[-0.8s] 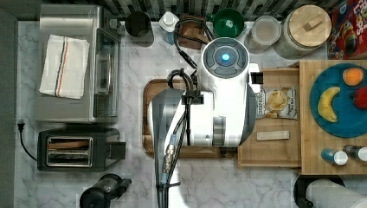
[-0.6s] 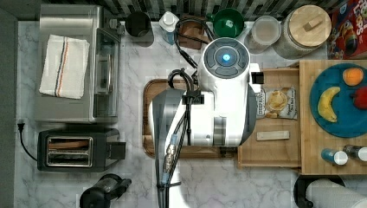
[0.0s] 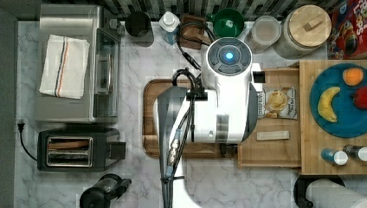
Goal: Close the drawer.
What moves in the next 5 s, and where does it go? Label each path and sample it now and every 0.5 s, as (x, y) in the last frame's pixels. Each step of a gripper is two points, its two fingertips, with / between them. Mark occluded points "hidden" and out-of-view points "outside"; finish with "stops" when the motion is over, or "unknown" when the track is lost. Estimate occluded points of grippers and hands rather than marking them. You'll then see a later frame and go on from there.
wooden drawer with black handle: (267, 117) (267, 117) (267, 117) (267, 117) (267, 117) (267, 117) (267, 117) (272, 117) (280, 117) (299, 117) (329, 117)
bag of potato chips: (272, 103) (272, 103) (272, 103) (272, 103) (272, 103) (272, 103) (272, 103) (277, 103) (284, 103) (297, 103) hidden
flat beige packet: (273, 136) (273, 136) (273, 136) (273, 136) (273, 136) (273, 136) (273, 136) (278, 136) (285, 136) (298, 136) hidden
gripper: (221, 99)/(214, 93) (226, 107)/(204, 97) (223, 113)/(196, 107) (212, 113)/(191, 110) (184, 115)/(178, 114) (186, 116)/(182, 116) (211, 114)/(206, 114) (228, 114)/(224, 114) (233, 115)/(229, 115) (250, 113)/(245, 114) (282, 115)/(277, 115)

